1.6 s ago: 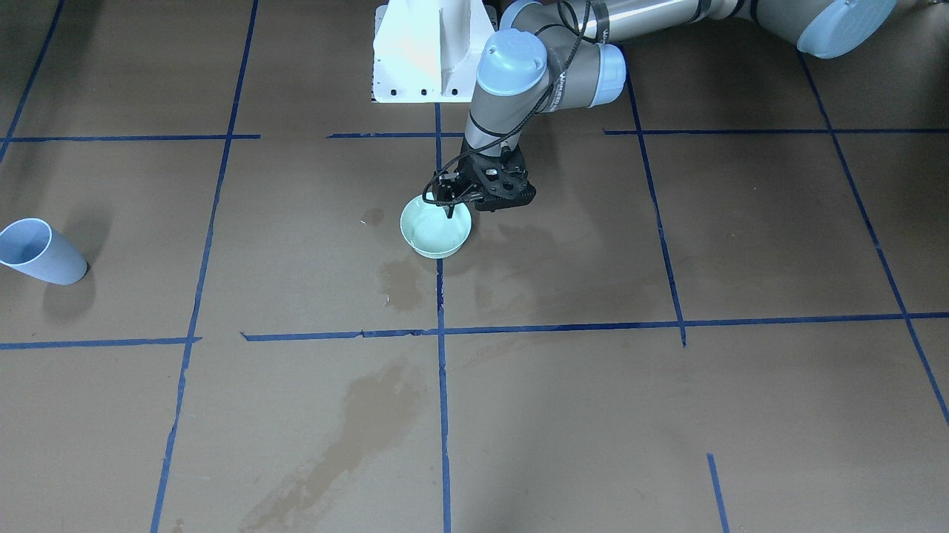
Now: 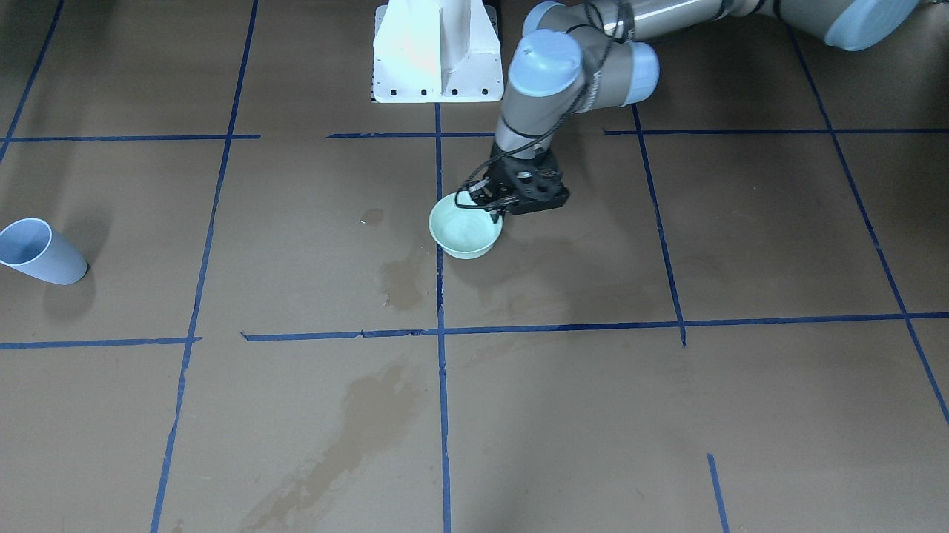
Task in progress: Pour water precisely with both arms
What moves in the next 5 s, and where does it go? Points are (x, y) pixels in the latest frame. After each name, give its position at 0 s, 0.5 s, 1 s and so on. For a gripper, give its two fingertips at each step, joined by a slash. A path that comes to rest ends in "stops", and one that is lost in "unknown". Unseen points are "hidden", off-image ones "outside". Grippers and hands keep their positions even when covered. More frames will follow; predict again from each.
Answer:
pale green bowl: (466, 227) (547, 222) (629, 217) (699, 215) (760, 217) (792, 221) (792, 227) stops
robot's left gripper: (495, 219)/(494, 219) (565, 217)/(563, 217) (654, 221)/(652, 221) (747, 224)/(746, 224) (812, 222)/(811, 222) (823, 232)/(822, 232) (822, 235)/(821, 234) (825, 237)/(818, 235) (841, 238)/(809, 229) (915, 238)/(866, 229) outside/(925, 207)

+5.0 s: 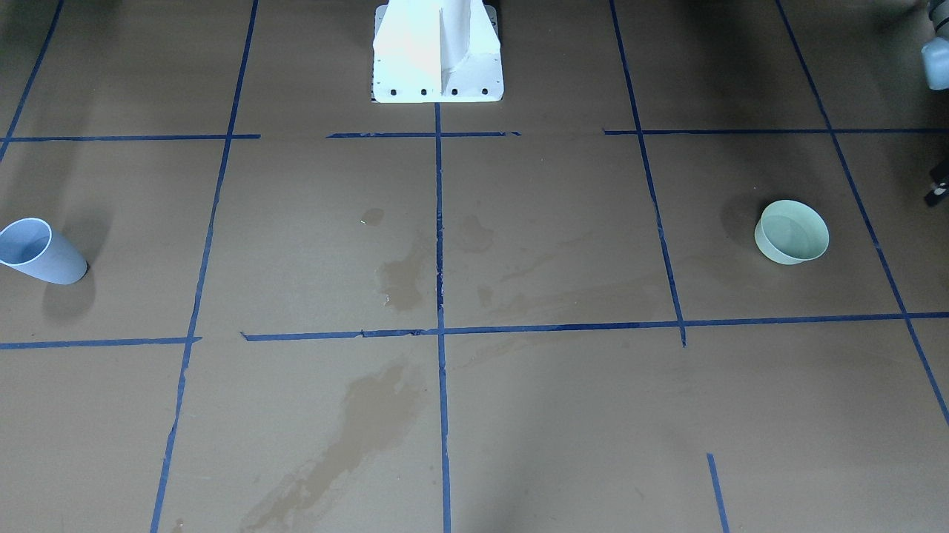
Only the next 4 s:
robot's left gripper: outside/(932, 204) outside outside outside outside outside outside outside outside

